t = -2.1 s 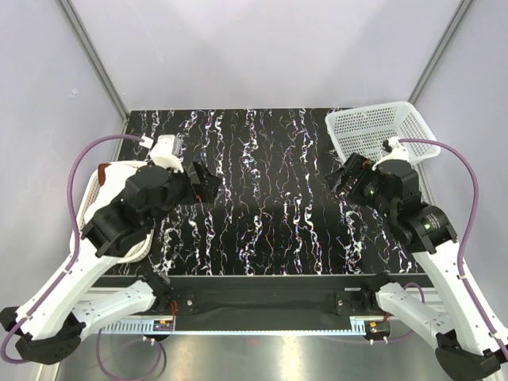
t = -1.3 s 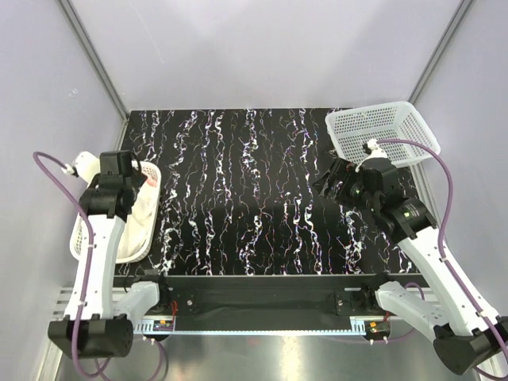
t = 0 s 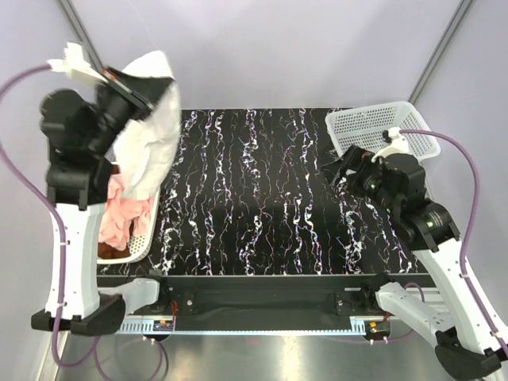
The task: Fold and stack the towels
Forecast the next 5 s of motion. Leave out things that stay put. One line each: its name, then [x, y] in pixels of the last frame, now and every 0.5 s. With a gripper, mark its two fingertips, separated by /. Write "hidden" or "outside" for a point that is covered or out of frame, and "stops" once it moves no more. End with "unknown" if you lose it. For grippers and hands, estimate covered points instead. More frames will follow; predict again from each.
white towel: [148, 129] [237, 187] [263, 222] [271, 225] [272, 227] [281, 235] [281, 235] [281, 234] [281, 234] [283, 235] [288, 237]
robot's left gripper: [173, 78]/[173, 78] [283, 248]/[283, 248] [289, 222]/[298, 221] [196, 223]/[210, 212] [210, 219]/[221, 210] [226, 176]/[240, 171] [227, 195]/[240, 191] [226, 183]/[226, 183] [209, 196]/[218, 193] [220, 198]/[221, 197] [220, 171]/[229, 170]
robot's right gripper: [323, 168]/[347, 175] [330, 168]/[355, 176] [319, 166]/[343, 171] [271, 180]/[282, 180] [303, 211]/[309, 211] [311, 218]/[318, 221] [304, 207]/[312, 209] [288, 183]/[299, 185] [260, 171]/[267, 171] [256, 185]/[256, 185] [281, 208]/[281, 208]

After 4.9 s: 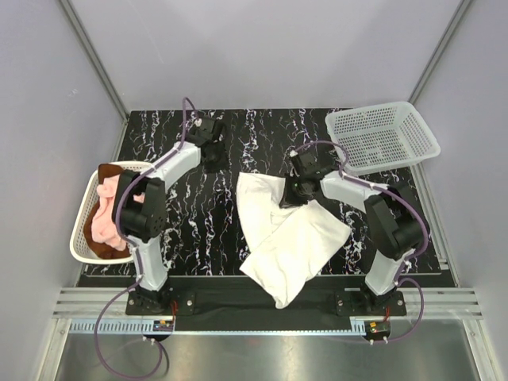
white towel: [288, 237] [288, 237] [288, 237] [288, 237] [285, 237] [285, 235] [276, 232] [272, 231] stops
robot's left gripper: [221, 171]/[228, 169] [263, 178]/[272, 179] [266, 190]/[278, 193] [265, 193]/[266, 194] [243, 188]/[243, 188] [238, 199]/[238, 199] [201, 199]/[201, 199] [192, 200]/[192, 200] [195, 202]/[195, 202] [189, 206]/[195, 203] [187, 201]/[190, 199]
robot's right gripper: [281, 207]/[281, 207] [284, 213]/[284, 213] [284, 212]/[284, 212] [284, 212]/[284, 212] [279, 201]/[279, 201] [287, 211]/[287, 211] [291, 205]/[298, 207] [284, 181]/[290, 182] [271, 176]/[277, 177] stops

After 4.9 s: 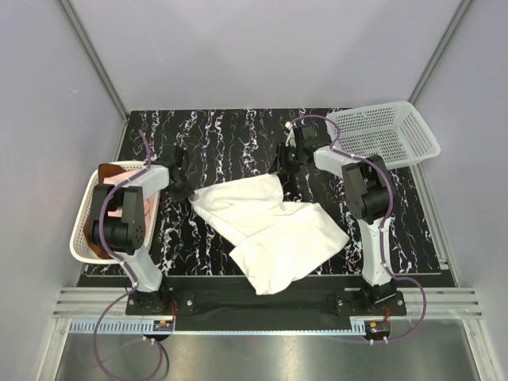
white towel: [270, 230] [268, 218] [264, 113] [280, 155] [276, 195] [265, 183] [257, 163] [255, 178] [255, 194] [255, 198] [255, 198]
robot's left gripper: [186, 202]/[191, 199] [196, 167]/[196, 167] [198, 93]/[198, 93] [197, 125]/[197, 125] [175, 125]/[175, 125] [208, 84]/[208, 84] [212, 87]/[212, 87] [211, 117]/[211, 117] [207, 142]/[207, 142] [212, 191]/[214, 191] [195, 203]/[202, 201]
robot's right gripper: [270, 173]/[276, 174] [281, 155]/[281, 155] [344, 67]/[344, 67] [373, 117]/[373, 117] [417, 113]/[417, 113] [317, 68]/[317, 68] [311, 83]/[311, 83] [307, 122]/[307, 122] [303, 158]/[303, 158] [305, 196]/[305, 196] [307, 210]/[312, 212]

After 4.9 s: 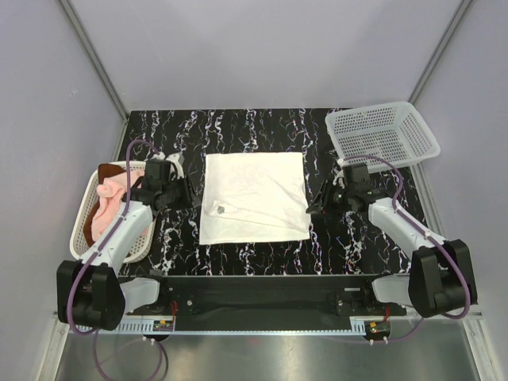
robot's left gripper: [193, 203]/[200, 202] [205, 205]/[214, 202] [214, 201]/[223, 200] [215, 215]/[215, 215] [202, 223]/[212, 219] [202, 225]/[213, 220] [202, 223]/[211, 218] [203, 228]/[211, 223] [206, 222]/[206, 222] [200, 205]/[200, 205] [197, 233]/[197, 233]
robot's right gripper: [307, 212]/[312, 214] [305, 215]/[312, 218] [306, 222]/[311, 224] [308, 224]/[308, 224] [307, 224]/[307, 224] [306, 225]/[308, 226] [307, 225]/[308, 226] [307, 226]/[308, 227] [308, 226]/[308, 226] [302, 203]/[302, 203] [305, 234]/[305, 234]

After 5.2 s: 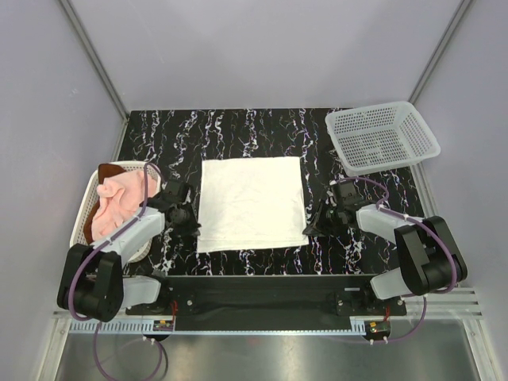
white towel: [252, 205] [252, 207] [251, 208] [258, 189] [261, 178] [258, 186] stops
robot's left gripper: [198, 233]/[198, 233] [202, 239]/[202, 239] [202, 248]/[202, 248] [213, 215]/[213, 215] [205, 195]/[205, 195] [206, 221]/[206, 221] [204, 221]/[207, 220] [195, 169]/[205, 166] [211, 159]/[219, 157] [211, 159]/[219, 158] [207, 157]/[215, 156]
robot's right gripper: [304, 233]/[304, 233] [306, 232]/[306, 232] [307, 231]/[307, 231] [310, 216]/[310, 216] [310, 196]/[310, 196] [312, 217]/[312, 217] [312, 217]/[312, 217] [312, 206]/[314, 207] [305, 208]/[305, 208] [303, 215]/[303, 215] [303, 215]/[303, 215]

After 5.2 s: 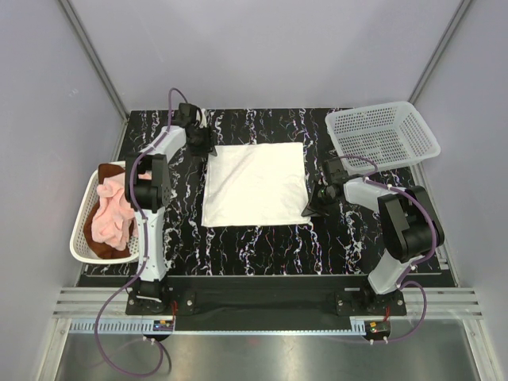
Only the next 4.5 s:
robot's left gripper: [207, 156]/[215, 154] [212, 149]/[212, 149] [207, 146]/[211, 145] [198, 152]/[207, 149] [213, 199]/[222, 197] [204, 218]/[213, 217] [200, 227]/[209, 226] [209, 149]/[219, 148] [213, 150]/[221, 147] [213, 154]/[221, 152]
robot's right gripper: [303, 215]/[303, 215] [303, 215]/[303, 215] [303, 215]/[303, 215] [303, 215]/[303, 215] [305, 216]/[305, 216] [306, 221]/[306, 221] [307, 225]/[307, 225] [299, 166]/[299, 166] [308, 155]/[308, 155] [311, 153]/[311, 153]

